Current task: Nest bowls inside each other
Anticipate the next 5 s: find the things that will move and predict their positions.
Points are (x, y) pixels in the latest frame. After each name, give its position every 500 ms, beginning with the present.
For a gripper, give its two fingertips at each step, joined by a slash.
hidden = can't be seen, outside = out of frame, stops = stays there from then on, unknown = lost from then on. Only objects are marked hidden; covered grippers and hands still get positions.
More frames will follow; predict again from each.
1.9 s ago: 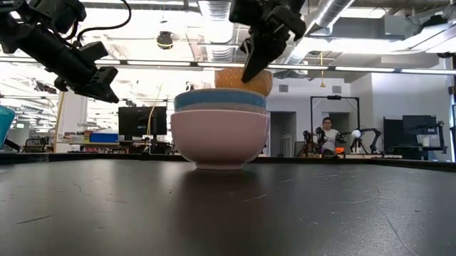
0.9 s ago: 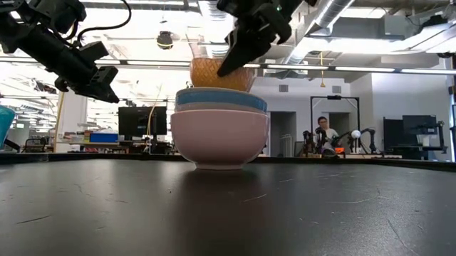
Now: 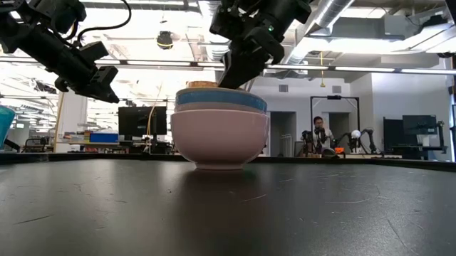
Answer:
left gripper: (118, 100)/(115, 102) (119, 100)/(116, 102) (119, 100)/(116, 102) (119, 100)/(117, 102) (120, 100)/(117, 102) (120, 100)/(117, 102) (126, 101)/(123, 104) (125, 107)/(122, 110) stops
right gripper: (216, 94)/(221, 90) (222, 103)/(227, 100) (225, 99)/(231, 96) (229, 94)/(236, 93) (244, 90)/(250, 88) (304, 86)/(301, 79) (385, 64)/(395, 65) outside outside outside (311, 60)/(349, 73)

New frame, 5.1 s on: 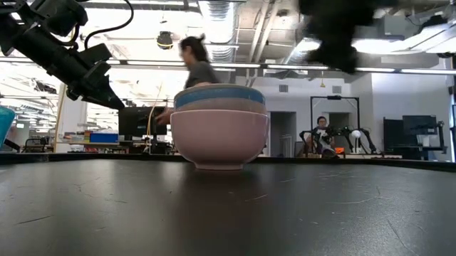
teal plastic bowl: (3, 126) (3, 126) (3, 126) (12, 143) (10, 138) (6, 146) (10, 143) (15, 141) (101, 40) (188, 31) (211, 84)
left gripper: (125, 107)/(122, 110) (125, 107)/(122, 110) (125, 107)/(122, 110) (125, 107)/(122, 110) (125, 107)/(122, 110) (125, 107)/(122, 110) (125, 107)/(122, 110) (125, 107)/(122, 110) (128, 97)/(125, 100) (126, 99)/(123, 102) (121, 104)/(118, 107)
right gripper: (311, 60)/(349, 73) (155, 78)/(175, 81) (0, 96)/(0, 89) (0, 114)/(27, 128) (0, 116)/(13, 121) (2, 115)/(4, 115) (8, 119)/(14, 120) (13, 123)/(24, 125) (105, 26)/(115, 28) (201, 28)/(206, 28) (225, 82)/(230, 81)

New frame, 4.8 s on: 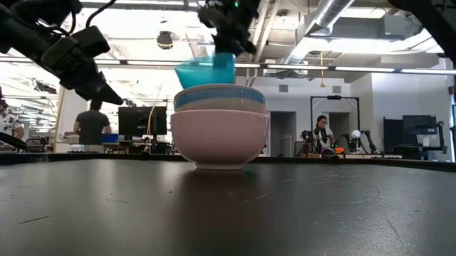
teal plastic bowl: (205, 75) (217, 93) hidden hidden hidden hidden hidden hidden hidden hidden hidden
green plastic bowl: hidden hidden hidden hidden hidden hidden hidden hidden (362, 48) (273, 47) (214, 59)
right gripper: (220, 70)/(224, 69) (230, 95)/(236, 95) (230, 98)/(242, 98) (234, 90)/(246, 92) (247, 71)/(256, 78) outside outside outside (378, 48)/(386, 52) (293, 52)/(298, 56) (236, 64)/(240, 68)

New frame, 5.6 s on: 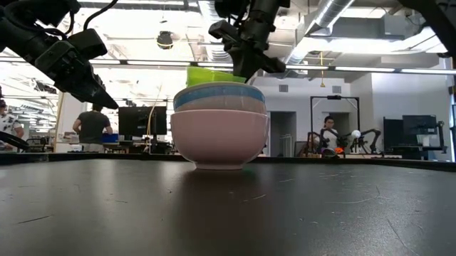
left gripper: (118, 107)/(115, 110) (118, 107)/(115, 110) (118, 107)/(115, 110) (133, 78)/(131, 82) (141, 59)/(140, 64) (141, 58)/(139, 63) (134, 62)/(134, 68) (127, 62)/(126, 68) (126, 72)/(126, 78) (126, 78)/(125, 85) (126, 78)/(125, 85)
right gripper: (237, 83)/(241, 85) (239, 86)/(252, 89) (255, 43)/(264, 51) outside (312, 68)/(315, 60) (329, 90)/(333, 83) (334, 89)/(339, 82) (333, 92)/(337, 86) (337, 103)/(340, 98) (339, 112)/(342, 107) (342, 119)/(345, 114)

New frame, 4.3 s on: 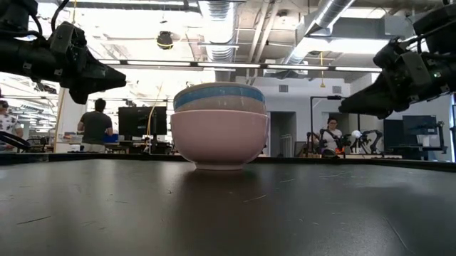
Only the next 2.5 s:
right gripper: (338, 110)/(341, 105) (341, 116)/(344, 111) (342, 119)/(345, 115) stops

